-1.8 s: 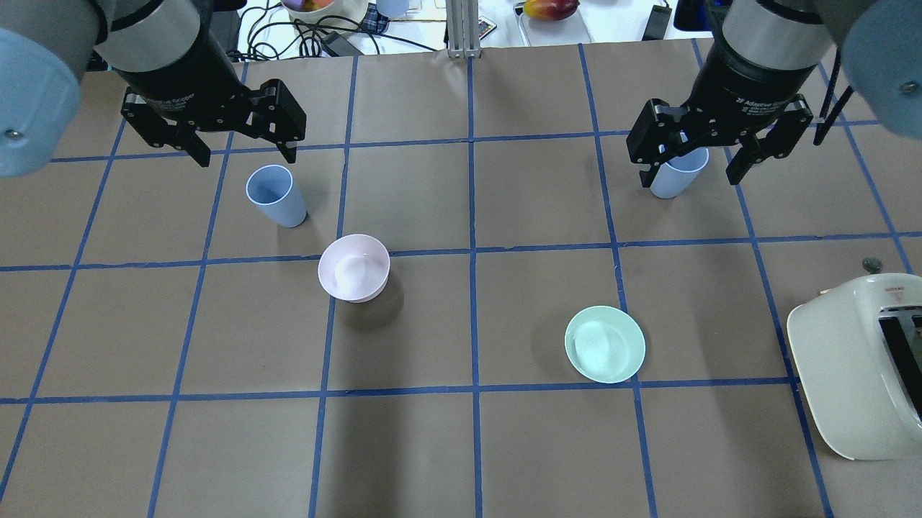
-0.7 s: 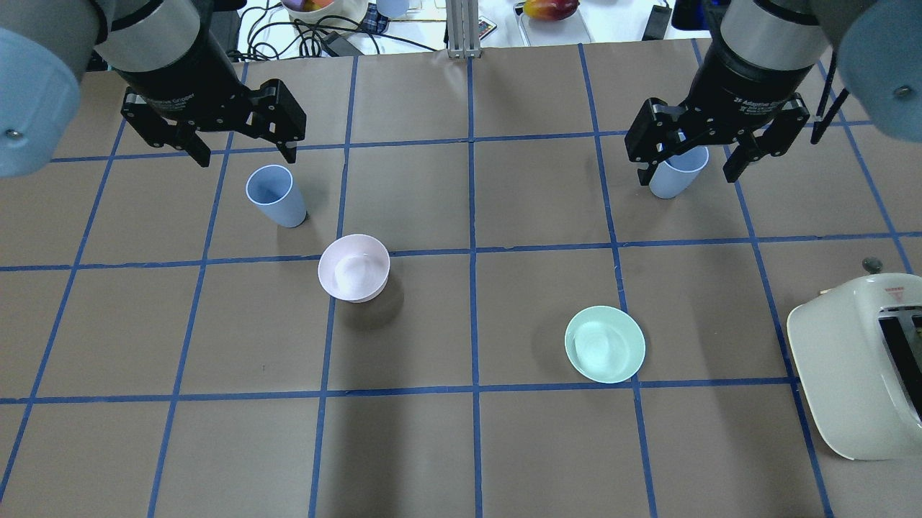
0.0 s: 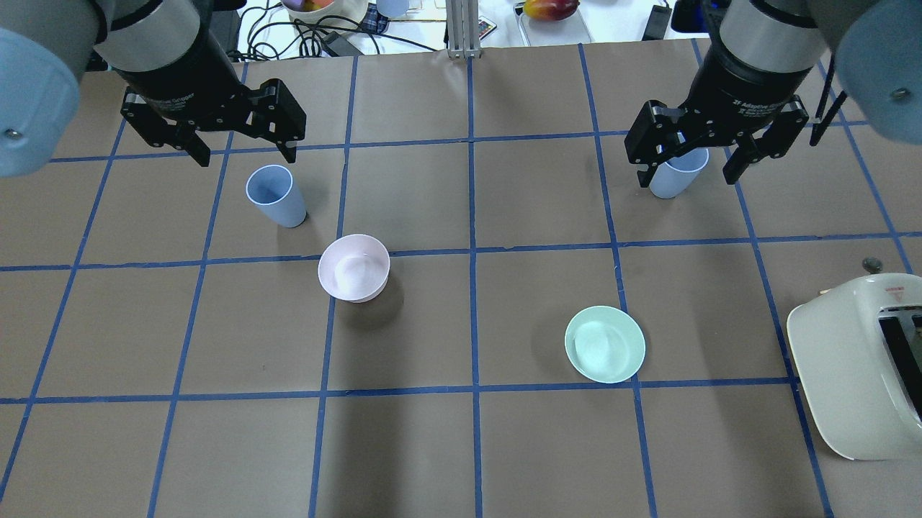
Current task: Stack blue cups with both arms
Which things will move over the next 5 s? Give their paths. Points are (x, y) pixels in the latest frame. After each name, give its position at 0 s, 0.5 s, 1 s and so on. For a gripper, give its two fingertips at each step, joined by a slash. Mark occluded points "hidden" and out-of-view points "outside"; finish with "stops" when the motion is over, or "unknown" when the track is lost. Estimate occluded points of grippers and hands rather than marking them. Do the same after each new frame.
blue cup: (277, 196) (277, 196) (277, 196) (277, 196) (277, 196) (277, 196) (277, 196) (295, 184) (319, 168) (377, 188) (444, 217)
robot's left gripper: (212, 160)/(290, 155) (211, 160)/(290, 156) (206, 158)/(283, 153) (225, 143)/(293, 139) (250, 141)/(304, 144) (263, 173)/(312, 177) (269, 188)/(313, 192) (287, 190)/(294, 191) (325, 168)/(327, 168) (429, 164)/(431, 163) (494, 215)/(497, 214)
robot's right gripper: (644, 180)/(723, 178) (644, 178)/(722, 176) (643, 178)/(722, 176) (643, 154)/(717, 154) (681, 123)/(745, 129) (689, 111)/(747, 113) (683, 123)/(736, 122) (676, 141)/(727, 139) (689, 155)/(718, 153) (708, 159)/(710, 159) (715, 141)/(717, 141)

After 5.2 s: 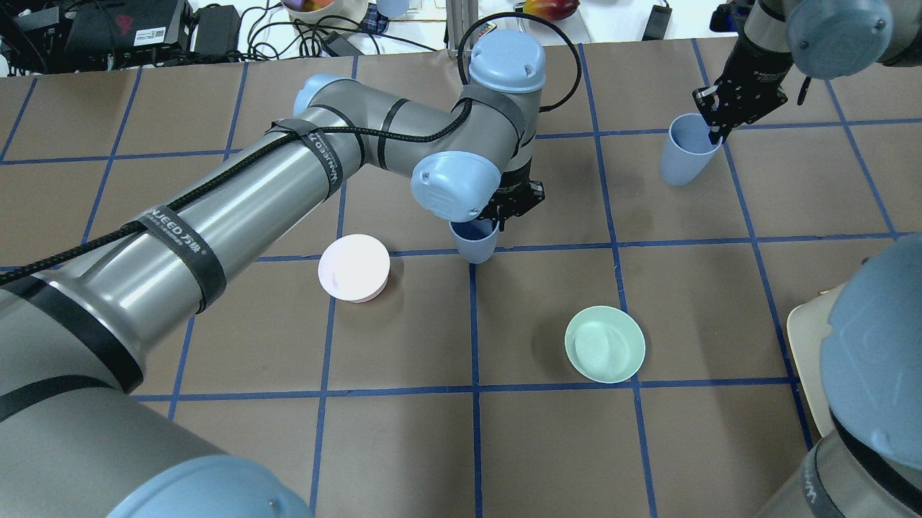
blue cup: (690, 150) (691, 150) (691, 149) (653, 144) (577, 150) (506, 176) (483, 186) (483, 196) (482, 208) (481, 217) (481, 217)
robot's left gripper: (496, 223)/(499, 223) (494, 226)/(503, 225) (419, 186)/(470, 180) (308, 143)/(373, 144) (252, 156)/(322, 156) (235, 174)/(307, 171) (226, 167)/(299, 163) (211, 169)/(286, 166) stops
robot's right gripper: (715, 139)/(717, 139) (715, 141)/(717, 140) (717, 137)/(720, 137) (697, 124)/(700, 124) (605, 140)/(608, 140) (531, 168)/(534, 168) (511, 179)/(513, 179) (510, 188)/(513, 188) (510, 191)/(513, 191) (489, 172)/(537, 174) (567, 136)/(633, 142)

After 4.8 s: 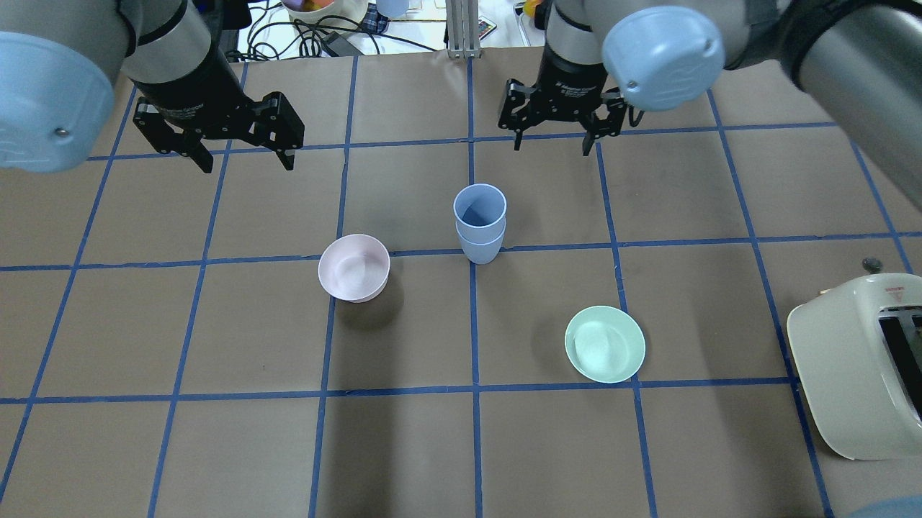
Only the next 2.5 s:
robot's right gripper: (521, 146)/(584, 151) (610, 136)/(683, 140) (623, 161)/(699, 162) (628, 168)/(705, 170) (632, 168)/(709, 170) (637, 169)/(715, 169)

